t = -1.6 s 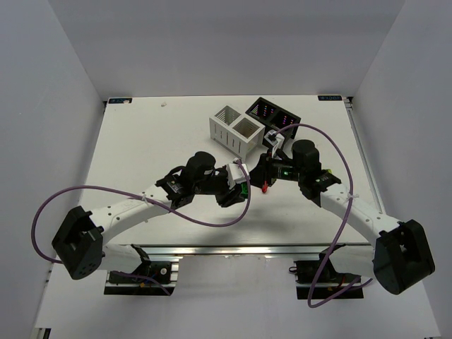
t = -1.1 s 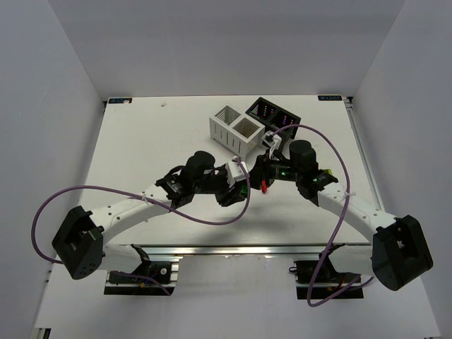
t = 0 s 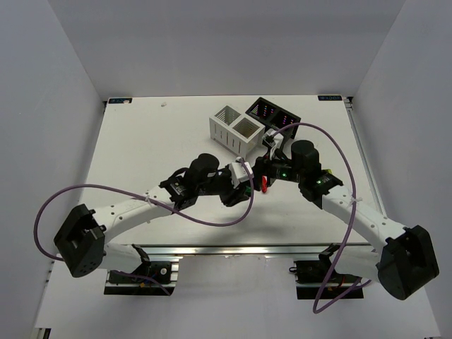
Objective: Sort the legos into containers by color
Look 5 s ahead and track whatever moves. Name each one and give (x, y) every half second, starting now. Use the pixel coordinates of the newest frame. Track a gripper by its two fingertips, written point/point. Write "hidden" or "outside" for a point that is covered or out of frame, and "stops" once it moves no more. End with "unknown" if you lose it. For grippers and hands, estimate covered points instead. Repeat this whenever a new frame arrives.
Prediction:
long green lego brick: (249, 189) (248, 190) (247, 191) (243, 194) (243, 195) (242, 194) (242, 195) (242, 195) (251, 182) (261, 172) (264, 168)
robot's left gripper: (245, 186)/(250, 198) (247, 190)/(250, 202) (246, 193)/(249, 206) (242, 197)/(244, 211) (241, 197)/(244, 211) (241, 196)/(243, 211) (240, 196)/(242, 211) (240, 196)/(242, 210) (238, 189)/(242, 202) (226, 139)/(235, 146) (222, 114)/(232, 119)
robot's right gripper: (239, 180)/(247, 171) (239, 183)/(247, 170) (247, 188)/(249, 167) (250, 182)/(244, 166) (247, 187)/(240, 175) (241, 192)/(236, 186) (240, 191)/(238, 188) (242, 191)/(240, 189) (251, 183)/(251, 180) (260, 166)/(261, 163) (265, 164)/(267, 160)

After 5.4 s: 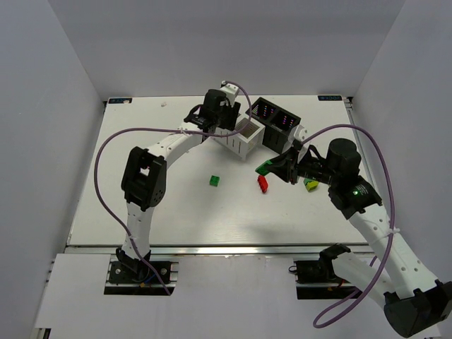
long green lego brick: (263, 168) (263, 167) (248, 125) (232, 97) (230, 111) (231, 117) stops
robot's left gripper: (221, 116)/(234, 120) (219, 119)/(228, 122) (191, 144)/(209, 147) (189, 149)/(207, 152) (190, 149)/(208, 152) (196, 152)/(207, 154) (198, 169)/(214, 172) (201, 178)/(218, 181) (208, 172)/(224, 175) (208, 176)/(221, 179) (212, 179)/(219, 181)
robot's right gripper: (264, 165)/(266, 162) (263, 164)/(265, 161) (247, 120)/(249, 118) (230, 95)/(233, 93) (229, 105)/(233, 102) (229, 117)/(241, 106) (257, 177)/(262, 162) (262, 176)/(263, 175) stops

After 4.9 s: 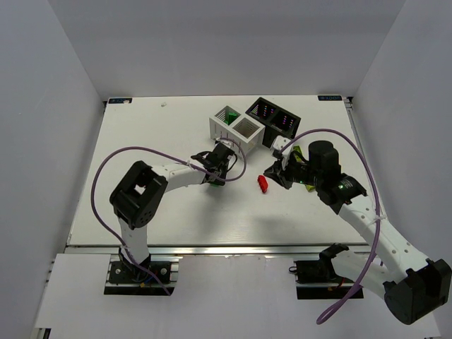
robot's left gripper: (212, 178)/(219, 180) (212, 162)/(220, 164) (226, 115)/(235, 116) (228, 112)/(236, 113) (224, 110)/(233, 111) (219, 110)/(235, 113) (196, 130)/(219, 134) (199, 138)/(221, 143) (195, 134)/(217, 139) stops
robot's right gripper: (263, 173)/(264, 172) (266, 169)/(266, 169) (267, 166)/(267, 166) (266, 168)/(266, 168) (266, 168)/(266, 168) (266, 168)/(266, 168) (265, 175)/(280, 157) (286, 168)/(299, 158) (298, 180)/(313, 171) (303, 184)/(316, 177) (303, 184)/(315, 178)

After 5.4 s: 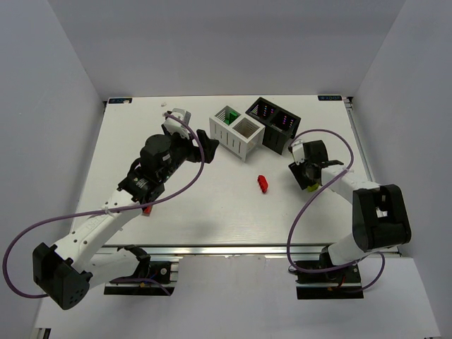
small green lego brick: hidden hidden hidden (273, 140) (254, 121) (237, 113) (227, 120) (227, 121) hidden hidden hidden
robot's left gripper: (195, 135)/(218, 140) (195, 135)/(218, 140) (195, 134)/(218, 140) (195, 135)/(217, 141) (195, 137)/(217, 143) (194, 137)/(217, 143) (193, 136)/(216, 142) (193, 136)/(216, 142) (193, 136)/(216, 142) (189, 139)/(202, 141) (158, 157)/(182, 158)
robot's right gripper: (303, 183)/(314, 177) (304, 183)/(312, 179) (300, 183)/(307, 179) (282, 171)/(288, 165) (249, 107)/(254, 100) (237, 120)/(241, 114) (222, 119)/(227, 114) (224, 120)/(229, 113) (229, 124)/(236, 116) (250, 173)/(250, 173) (249, 197)/(252, 180)

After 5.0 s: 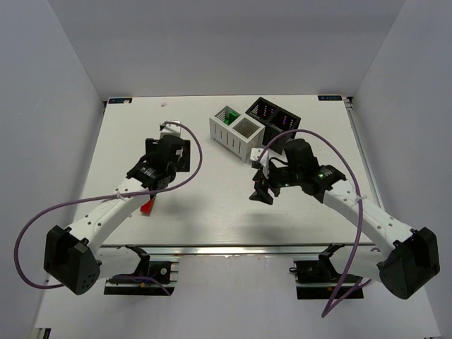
red and green lego stack: (148, 204) (148, 204) (149, 204) (153, 206) (157, 209) (158, 210) (158, 210) (158, 211) (156, 228) stops
robot's left gripper: (158, 157)/(182, 158) (144, 180)/(166, 181) (145, 195)/(164, 194) (152, 199)/(170, 198) (157, 202)/(173, 201) (160, 200)/(178, 197) (146, 192)/(163, 175) (147, 215)/(159, 195) (148, 225)/(160, 206) (147, 222)/(160, 206) (145, 223)/(161, 211)

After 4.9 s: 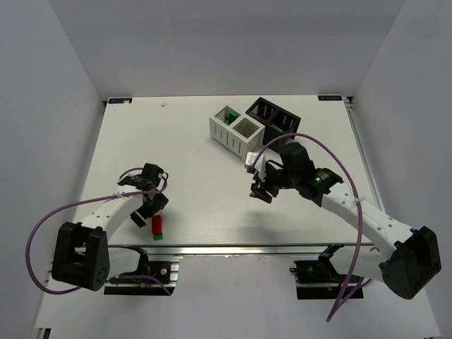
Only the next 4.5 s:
red and green lego stack: (157, 227) (159, 228) (170, 222) (210, 182) (229, 161) (227, 156) (224, 151) (225, 151) stops
robot's left gripper: (144, 223)/(160, 209) (151, 225)/(166, 216) (160, 221)/(168, 216) (208, 176)/(214, 174) (232, 156)/(237, 157) (223, 146)/(229, 148) (223, 146)/(229, 147) (225, 146)/(230, 147) stops
robot's right gripper: (249, 195)/(252, 179) (249, 195)/(253, 179) (249, 195)/(253, 179) (246, 195)/(253, 174) (241, 176)/(249, 164) (231, 169)/(240, 158) (231, 170)/(240, 162) (226, 170)/(235, 163) (223, 169)/(232, 163) (227, 163)/(232, 159)

